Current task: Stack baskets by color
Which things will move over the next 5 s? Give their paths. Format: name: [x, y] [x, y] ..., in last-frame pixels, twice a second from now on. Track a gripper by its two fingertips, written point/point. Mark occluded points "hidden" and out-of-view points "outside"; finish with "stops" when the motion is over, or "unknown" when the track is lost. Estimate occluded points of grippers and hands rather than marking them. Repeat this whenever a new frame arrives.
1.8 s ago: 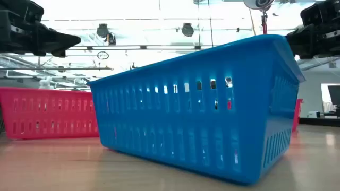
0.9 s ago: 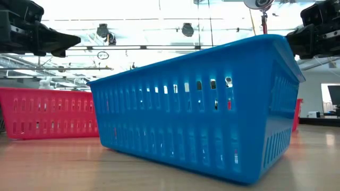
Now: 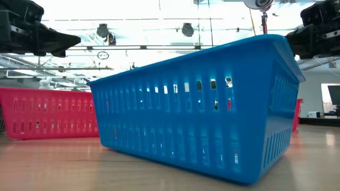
robot's left gripper: [79, 40]/[78, 39] [79, 40]/[78, 39] [79, 40]/[78, 39] [79, 40]/[78, 39] [79, 40]/[78, 39] [79, 40]/[78, 39] [79, 40]/[78, 39] [79, 41]/[78, 40] [79, 41]/[78, 40] [79, 40]/[78, 40] [79, 10]/[78, 9]
robot's right gripper: [271, 50]/[271, 50] [271, 50]/[271, 50] [271, 50]/[271, 50] [271, 50]/[271, 50] [269, 46]/[269, 46] [269, 46]/[269, 46] [270, 27]/[270, 27] outside outside outside outside

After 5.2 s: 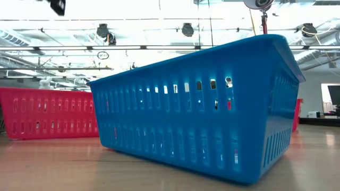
small red basket: [268, 115] [268, 115] [268, 115] [268, 115] [268, 115] [268, 115] [262, 110] [235, 84] [204, 48] [191, 57] [191, 58]
robot's left gripper: outside outside outside outside outside outside outside outside [171, 8]/[171, 3] [186, 34]/[186, 36] [181, 41]/[179, 47]
robot's right gripper: outside outside outside [281, 44]/[276, 47] [296, 85]/[287, 88] [306, 99]/[295, 100] [292, 104]/[289, 104] [239, 51]/[239, 51] [197, 34]/[197, 34] [190, 46]/[190, 46] [188, 48]/[188, 48]

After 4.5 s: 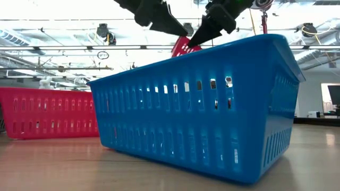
small red basket: [191, 57] [191, 58] [191, 59] [181, 58] [158, 56] [135, 53] [113, 62] [92, 79] [86, 86] [84, 91] [82, 97]
robot's left gripper: [186, 34]/[186, 36] [181, 41]/[179, 47] [183, 46]/[181, 51] [180, 51]/[180, 51] [177, 52]/[177, 52] [130, 47]/[130, 47] [93, 51]/[93, 51] [74, 75]/[74, 75] [68, 79]/[67, 79] [68, 87]/[67, 87] [69, 88]/[68, 89]
robot's right gripper: [190, 46]/[190, 46] [188, 48]/[188, 48] [186, 46]/[186, 46] [185, 42]/[185, 41] [198, 34]/[196, 26] [227, 16]/[224, 13] [239, 21]/[237, 16] stops

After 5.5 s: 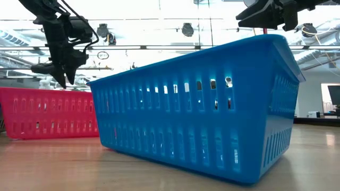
robot's left gripper: [73, 85]/[66, 88] [78, 85]/[75, 87] [76, 98]/[69, 101] [72, 98]/[71, 98] [75, 90]/[75, 90] [73, 97]/[73, 97] [74, 97]/[71, 99] [75, 91]/[72, 94] [70, 105]/[69, 105] [67, 107]/[67, 107] [73, 106]/[73, 106]

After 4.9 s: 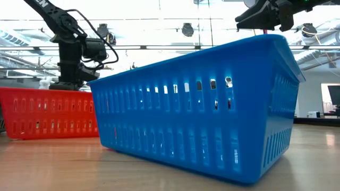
robot's left gripper: [74, 106]/[74, 106] [74, 101]/[73, 101] [92, 81]/[92, 81] [105, 69]/[105, 69] [110, 64]/[110, 64] [113, 61]/[113, 61] [113, 60]/[113, 60] [124, 50]/[124, 49] [149, 46]/[148, 45] [177, 36]/[178, 39] [191, 48]/[193, 53]
robot's right gripper: [239, 22]/[238, 17] [236, 28]/[236, 23] [215, 59]/[216, 57] [218, 95]/[216, 93] [233, 105]/[230, 103] [233, 107]/[231, 106] [235, 118]/[233, 117] [221, 104]/[221, 104] [208, 91]/[208, 91] [206, 86]/[206, 86] [200, 81]/[200, 81]

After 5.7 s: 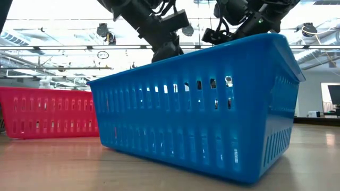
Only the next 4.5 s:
small black basket: hidden hidden hidden hidden hidden hidden hidden [133, 60] [125, 74] hidden
robot's left gripper: [187, 64]/[187, 71] [189, 72]/[187, 78] [192, 65]/[190, 75] [190, 71]/[189, 77] [188, 74]/[188, 74] [185, 75]/[184, 76] [156, 58]/[156, 58] [124, 55]/[124, 55] [115, 69]/[115, 69] [113, 78]/[113, 78]
robot's right gripper: [201, 82]/[201, 82] [201, 83]/[201, 83] [201, 82]/[201, 82] [200, 80]/[200, 80] [198, 78]/[198, 77] [198, 63]/[197, 58] [224, 39]/[221, 38] [228, 35]/[225, 34] stops

